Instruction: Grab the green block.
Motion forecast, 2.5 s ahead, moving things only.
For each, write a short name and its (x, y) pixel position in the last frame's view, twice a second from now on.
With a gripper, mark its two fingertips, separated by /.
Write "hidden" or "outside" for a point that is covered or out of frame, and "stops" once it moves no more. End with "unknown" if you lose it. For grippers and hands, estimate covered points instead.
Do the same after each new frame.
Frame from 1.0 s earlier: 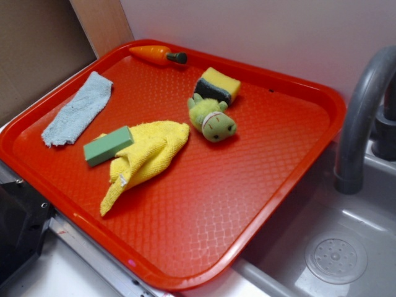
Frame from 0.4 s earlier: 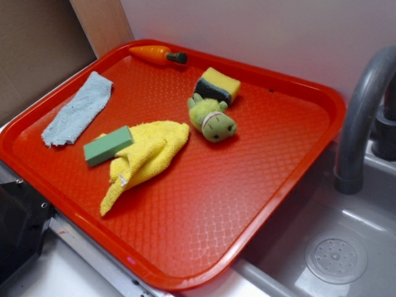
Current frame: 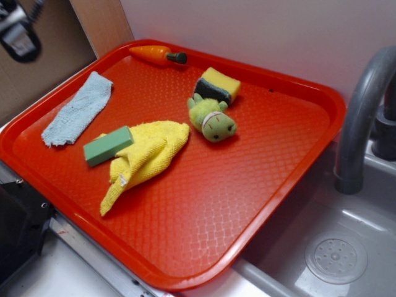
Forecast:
robot's right gripper: (28, 22)/(43, 41) (64, 62)/(82, 86) (86, 101)/(103, 130) (97, 127)/(113, 158) (101, 134)/(113, 163) (103, 136)/(111, 156)

